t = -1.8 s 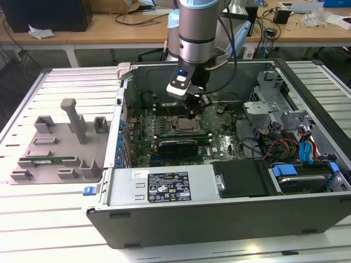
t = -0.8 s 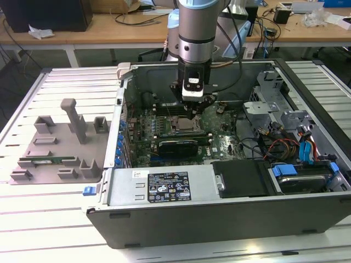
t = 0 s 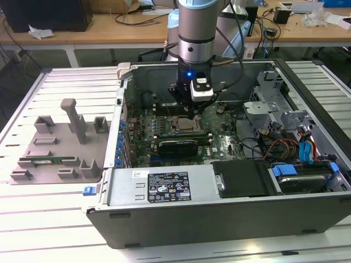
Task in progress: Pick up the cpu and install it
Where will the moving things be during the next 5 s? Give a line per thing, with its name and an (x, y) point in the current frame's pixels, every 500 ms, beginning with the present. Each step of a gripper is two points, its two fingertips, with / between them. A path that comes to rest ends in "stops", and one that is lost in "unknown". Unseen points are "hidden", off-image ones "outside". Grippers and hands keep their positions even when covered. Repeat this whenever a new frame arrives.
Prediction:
gripper: (192, 118)/(192, 118) (192, 118)/(192, 118) (192, 118)/(192, 118) (192, 118)/(192, 118) (192, 119)/(192, 119) (190, 119)/(190, 119) (187, 120)/(187, 120) (184, 121)/(184, 121) (183, 122)/(183, 122) (180, 122)/(180, 122) (178, 124)/(177, 124)

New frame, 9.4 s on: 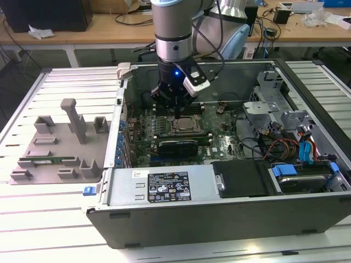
gripper: (178, 118)/(178, 118) (181, 118)/(181, 118) (185, 118)/(185, 118) (188, 118)/(187, 118) (188, 116)/(188, 116) (188, 116)/(188, 116) (188, 116)/(188, 116) (188, 116)/(187, 116) (185, 116)/(184, 116) (178, 116)/(177, 116) (173, 116)/(172, 116)

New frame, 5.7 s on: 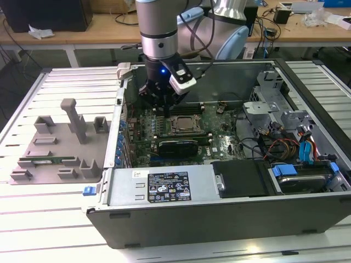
gripper: (168, 116)/(168, 117) (166, 117)/(165, 117) (165, 117)/(165, 117) (164, 117)/(163, 117) (162, 116)/(162, 116) (162, 115)/(162, 115) (162, 112)/(161, 112) (161, 109)/(161, 109) (161, 107)/(160, 107) stops

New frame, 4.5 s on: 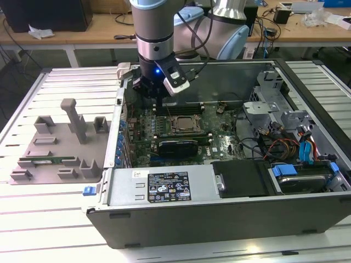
thin metal CPU socket lever: (168, 111) (169, 110) (169, 110) (170, 110) (172, 110) (177, 110) (179, 111) stops
gripper: (161, 105)/(160, 105) (161, 104)/(160, 104) (161, 104)/(161, 104) (164, 103)/(163, 103) (170, 103)/(170, 103) (178, 103)/(178, 103) (180, 103)/(179, 103) (181, 105)/(180, 105) (181, 106)/(181, 106) (183, 107)/(183, 107) (184, 108)/(183, 108)

